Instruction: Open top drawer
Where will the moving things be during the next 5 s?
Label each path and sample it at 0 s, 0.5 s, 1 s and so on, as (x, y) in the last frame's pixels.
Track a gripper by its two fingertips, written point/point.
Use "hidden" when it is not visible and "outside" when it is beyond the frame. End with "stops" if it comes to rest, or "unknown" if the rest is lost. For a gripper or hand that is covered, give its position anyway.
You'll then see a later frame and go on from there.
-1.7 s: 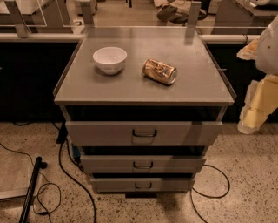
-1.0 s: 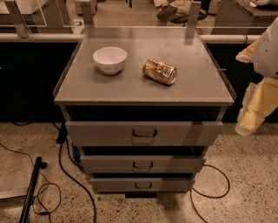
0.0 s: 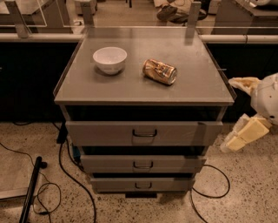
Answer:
robot gripper: (229, 81)/(222, 149) (224, 85)/(216, 151) (219, 88)/(210, 153) (212, 103)/(204, 162) (206, 111)/(200, 168) (201, 113)/(194, 167) (195, 114)/(189, 166) (189, 115)/(184, 166) (181, 117)/(178, 166) (179, 119)/(175, 158) (177, 120)/(173, 150)

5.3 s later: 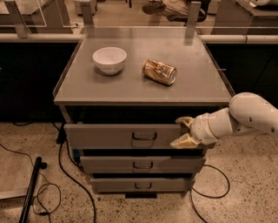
gray drawer with black handle: (144, 130) (143, 135) (144, 138) (143, 144) (145, 145) (145, 145) (145, 145) (145, 145) (145, 147) (145, 149) (145, 151)
robot gripper: (176, 122)/(171, 145) (172, 130)/(172, 139) (173, 134)/(172, 144) (174, 144)/(174, 154) (176, 146)/(175, 157) (176, 146)/(176, 157) (176, 146)/(176, 156) (177, 146)/(176, 156) (178, 149)/(177, 159) (179, 152)/(178, 162) (180, 155)/(179, 165)

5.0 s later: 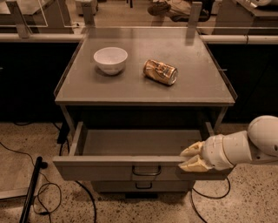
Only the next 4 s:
gray drawer with black handle: (145, 151) (145, 151) (145, 150) (145, 150) (145, 157) (145, 163) stops
robot gripper: (180, 155)/(179, 165) (180, 154)/(179, 165) (180, 153)/(179, 165) (183, 145)/(180, 174) (186, 162)/(184, 180) (190, 176)/(189, 188) (190, 172)/(189, 184) (191, 169)/(189, 187) (193, 160)/(189, 195)

